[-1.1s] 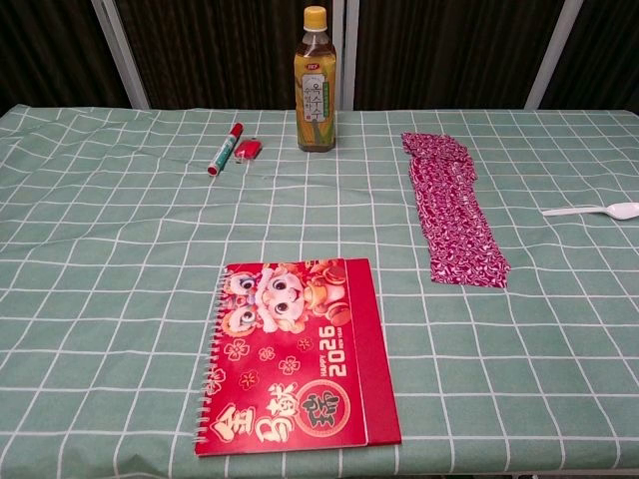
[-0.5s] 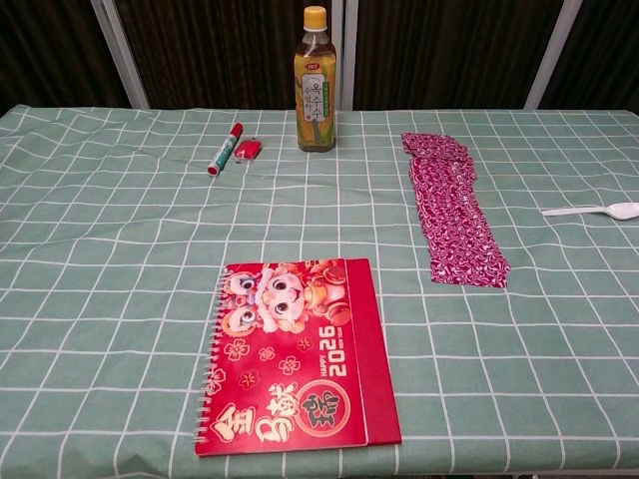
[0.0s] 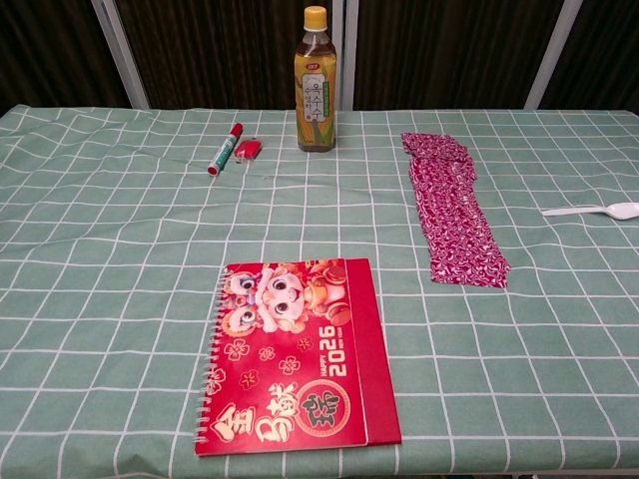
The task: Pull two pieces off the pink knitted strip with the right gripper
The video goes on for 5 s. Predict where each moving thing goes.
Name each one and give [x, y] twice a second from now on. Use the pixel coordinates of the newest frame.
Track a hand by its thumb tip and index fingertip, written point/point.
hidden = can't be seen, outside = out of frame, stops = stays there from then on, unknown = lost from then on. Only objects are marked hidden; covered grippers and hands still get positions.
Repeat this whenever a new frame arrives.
pink patterned card: [468, 268] [468, 268] [468, 268] [468, 268] [469, 270] [510, 269] [578, 274] [618, 280] [619, 280] [619, 280] hidden
pink patterned card: [466, 262] [466, 262] [466, 262] [466, 262] [466, 262] [486, 259] [489, 259] [490, 259] [490, 259] [490, 259] [514, 275]
right robot hand: outside [637, 267]/[612, 222] [609, 287]/[562, 235] [561, 319]/[479, 257] [551, 326]/[467, 269] [597, 331]/[511, 268] [637, 336]/[577, 276] [637, 317]/[594, 258] [615, 292]/[537, 231] [566, 308]/[487, 251] [598, 331]/[508, 270]

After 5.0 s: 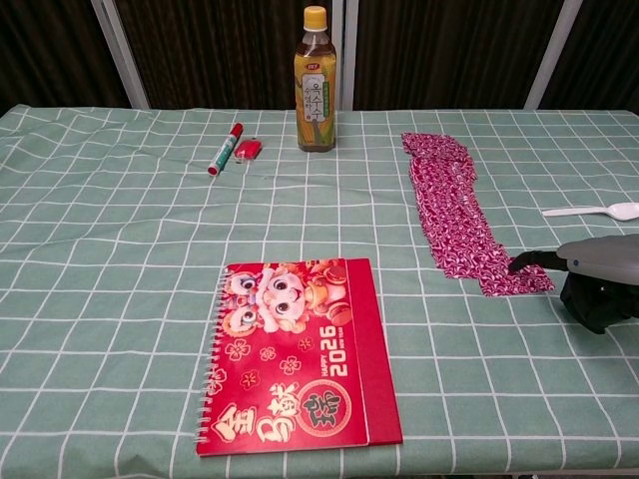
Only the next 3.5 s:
pink patterned card: [514, 275] [539, 290] [546, 294] [548, 299] [564, 325] [590, 349] [597, 353] [597, 353]
right robot hand: [598, 331]/[508, 270] [631, 359]/[562, 300] [637, 339]/[560, 281] [635, 360]/[541, 290] [637, 382]/[554, 316] [637, 357]/[575, 298] [637, 309]/[577, 250] outside

